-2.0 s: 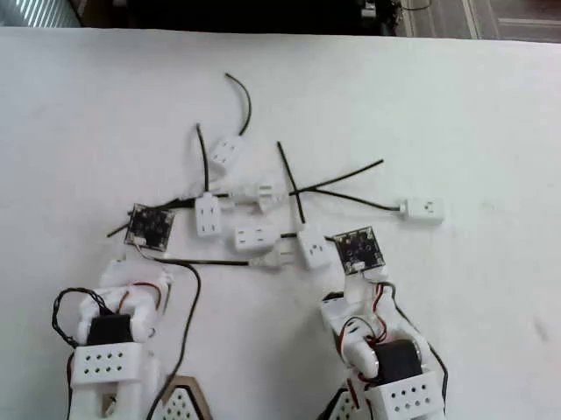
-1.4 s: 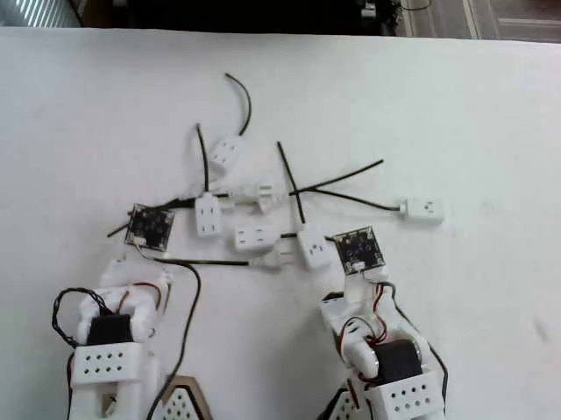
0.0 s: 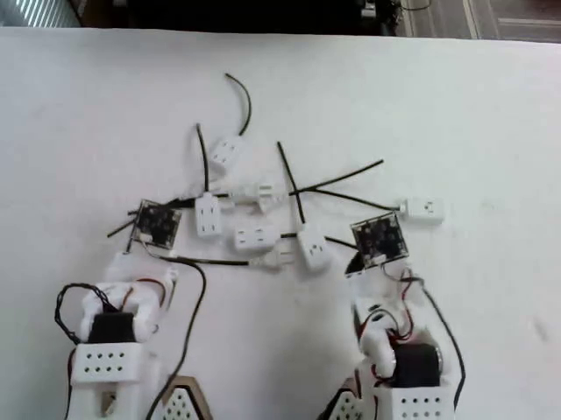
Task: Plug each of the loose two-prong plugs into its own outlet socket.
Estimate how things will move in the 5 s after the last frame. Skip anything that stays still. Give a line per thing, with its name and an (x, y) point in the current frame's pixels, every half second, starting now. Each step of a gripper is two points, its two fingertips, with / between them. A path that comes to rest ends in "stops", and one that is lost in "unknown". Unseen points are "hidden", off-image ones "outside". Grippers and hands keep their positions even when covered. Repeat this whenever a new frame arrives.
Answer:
white two-prong plug with black cord: (273, 257) (273, 257) (273, 257) (273, 257) (273, 257) (273, 257) (273, 257) hidden hidden (278, 280) hidden
white outlet socket with black cord: (256, 237) (256, 237) (256, 237) (256, 237) (256, 237) (257, 237) (258, 237) hidden hidden (238, 253) hidden
left gripper: (166, 270)/(159, 269) (169, 275)/(161, 270) (170, 286)/(161, 280) (170, 291)/(161, 285) (167, 292)/(158, 288) (163, 295)/(154, 292) stops
right gripper: (354, 259)/(362, 254) (369, 230)/(379, 225) (366, 250)/(375, 246) (348, 261)/(357, 258) (334, 254)/(345, 250) (328, 243)/(340, 239) (286, 268)/(304, 255) (271, 278)/(290, 259) (267, 278)/(287, 257) (271, 271)/(291, 251) (269, 281)/(289, 262)

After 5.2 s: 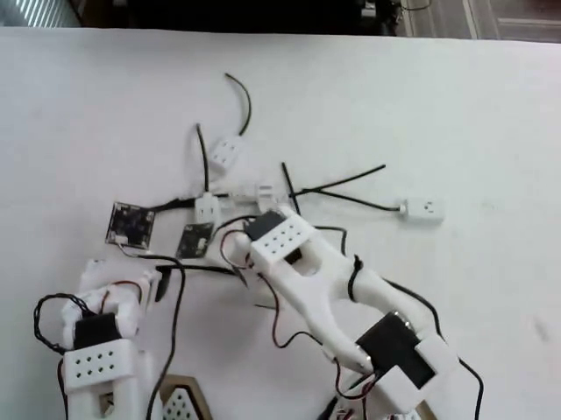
white two-prong plug with black cord: hidden hidden (298, 274) (322, 282) (320, 281) (316, 281) hidden (355, 251) hidden hidden hidden
white outlet socket with black cord: hidden (238, 256) (244, 246) (244, 246) (244, 246) (244, 246) (244, 246) (244, 246) hidden hidden hidden
left gripper: (160, 297)/(150, 293) (160, 297)/(150, 293) (160, 297)/(150, 293) (160, 297)/(150, 293) (160, 297)/(150, 293) (160, 297)/(150, 293) (160, 297)/(150, 293) (155, 256)/(140, 255) (180, 224)/(154, 220) (228, 216)/(188, 202) (275, 207)/(221, 185)
right gripper: (266, 290)/(286, 270) (267, 285)/(277, 271) (294, 276)/(303, 263) (322, 252)/(340, 242) (309, 271)/(330, 257) (307, 286)/(324, 269) (307, 288)/(319, 272) (332, 269)/(343, 254) (329, 254)/(341, 240) (297, 250)/(310, 238) (264, 247)/(279, 235)

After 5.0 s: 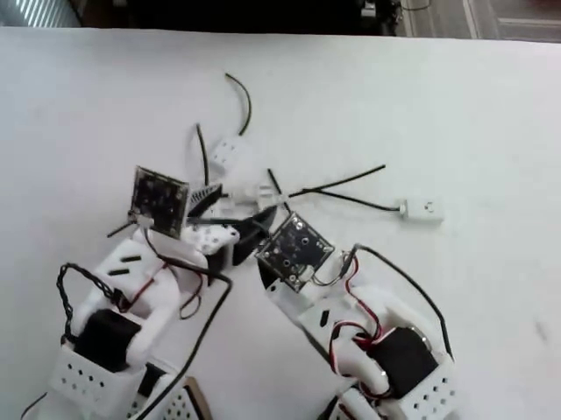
white outlet socket with black cord: hidden hidden (244, 246) (244, 246) (244, 246) (244, 246) (252, 250) (263, 256) (271, 258) (273, 254) (273, 254)
left gripper: (275, 207)/(221, 185) (273, 234)/(237, 195) (210, 212)/(191, 202) (202, 247)/(189, 235) (227, 256)/(224, 231) (239, 263)/(240, 230) (250, 262)/(250, 231) (261, 258)/(260, 232) (233, 247)/(229, 230) (146, 225)/(137, 221) (131, 252)/(124, 252)
right gripper: (264, 247)/(279, 235) (262, 249)/(277, 237) (315, 225)/(332, 220) (342, 214)/(359, 211) (363, 207)/(381, 207) (367, 206)/(386, 206) (368, 207)/(386, 207) (369, 208)/(387, 208) (348, 217)/(366, 214) (295, 240)/(311, 230) (266, 255)/(280, 242)

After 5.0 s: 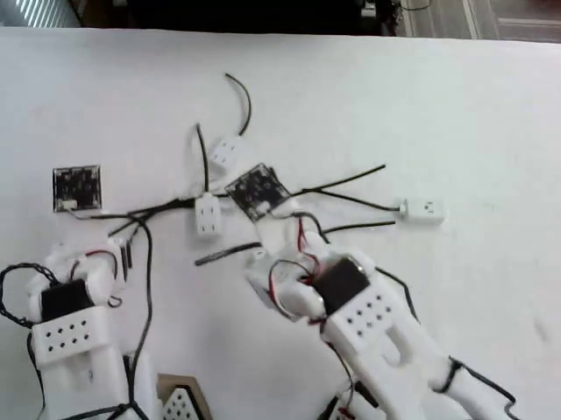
white outlet socket with black cord: (273, 254) hidden (273, 254) hidden hidden hidden (283, 274) hidden hidden hidden hidden
right gripper: (266, 255)/(280, 242) (264, 246)/(279, 236) (271, 249)/(286, 241) (270, 256)/(285, 247) (273, 262)/(287, 251) (283, 253)/(297, 241) (292, 242)/(306, 230) (276, 265)/(290, 252) (281, 270)/(296, 253) (294, 270)/(315, 234) (307, 271)/(334, 215)

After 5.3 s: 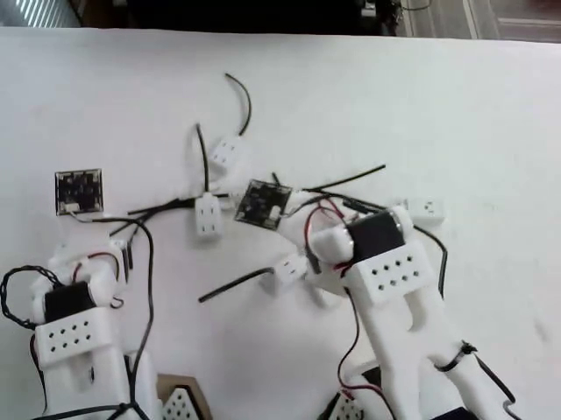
white two-prong plug with black cord: (288, 271) (288, 271) hidden hidden hidden hidden hidden hidden hidden (303, 96) hidden
white outlet socket with black cord: (293, 269) (293, 269) hidden hidden hidden hidden hidden hidden hidden (324, 94) hidden
white outlet socket with black cord: (324, 285) (324, 285) hidden hidden hidden hidden hidden hidden (348, 275) (348, 275) hidden
right gripper: (316, 271)/(345, 204) (307, 286)/(328, 217) (283, 288)/(298, 224) (271, 272)/(280, 245) (259, 242)/(273, 218) (277, 181)/(294, 163) (297, 148)/(312, 130) (317, 122)/(330, 103) (328, 104)/(343, 78) (318, 111)/(340, 79) (279, 169)/(305, 157)

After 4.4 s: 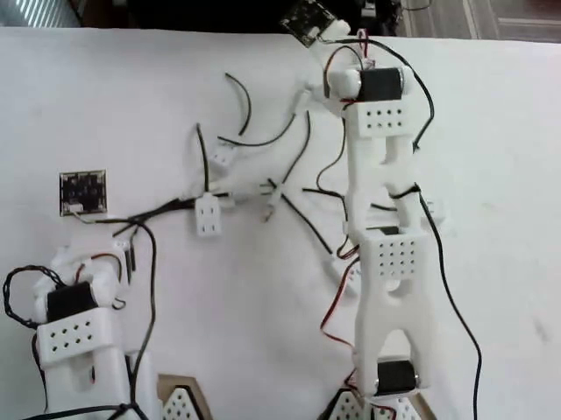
white two-prong plug with black cord: (274, 200) (274, 200) hidden hidden hidden hidden hidden (345, 225) (337, 221) (338, 220) (344, 221)
right gripper: (327, 99)/(347, 61) (283, 161)/(310, 150) (260, 199)/(285, 186) (262, 200)/(281, 189) (263, 201)/(278, 192) (313, 212)/(328, 206) (337, 221)/(351, 214) (341, 230)/(355, 222) (336, 232)/(350, 223) (337, 232)/(351, 223) (343, 230)/(357, 222)

